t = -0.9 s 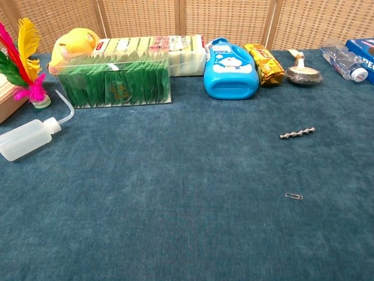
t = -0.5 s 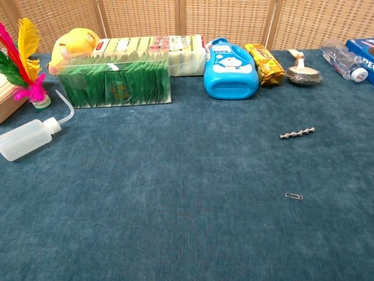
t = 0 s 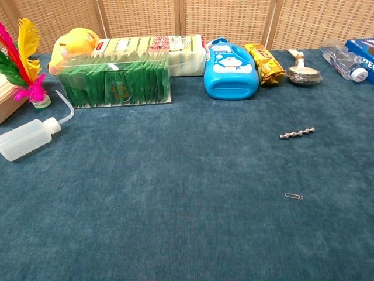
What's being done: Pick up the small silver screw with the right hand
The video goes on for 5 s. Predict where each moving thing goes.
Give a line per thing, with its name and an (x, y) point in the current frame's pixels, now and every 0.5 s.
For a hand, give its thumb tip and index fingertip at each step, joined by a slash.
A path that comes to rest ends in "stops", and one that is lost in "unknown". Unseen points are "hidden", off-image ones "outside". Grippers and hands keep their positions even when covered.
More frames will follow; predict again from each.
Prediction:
right robot hand: outside (363, 128)/(342, 103) (313, 130)/(293, 110) (293, 135)/(278, 118) (292, 138)/(279, 125) (291, 139)/(281, 130) (289, 140)/(280, 131) (286, 140)/(278, 132) (284, 139)/(281, 135) stops

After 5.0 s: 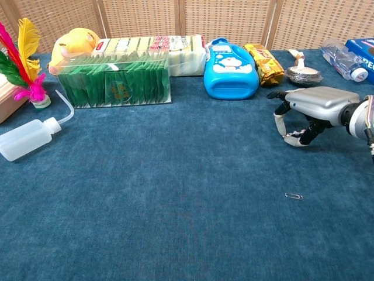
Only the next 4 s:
small silver screw: (299, 133) (297, 131) (296, 119) (283, 129) (253, 147) (248, 156) (260, 154) (278, 148) (298, 145)
right robot hand: (285, 138)/(284, 135) (283, 135)/(282, 131) (283, 121)/(281, 117) (271, 125)/(268, 120) (247, 135)/(243, 129) (243, 141)/(239, 136) (258, 138)/(253, 133) (278, 131)/(273, 127) (300, 128)/(294, 124)

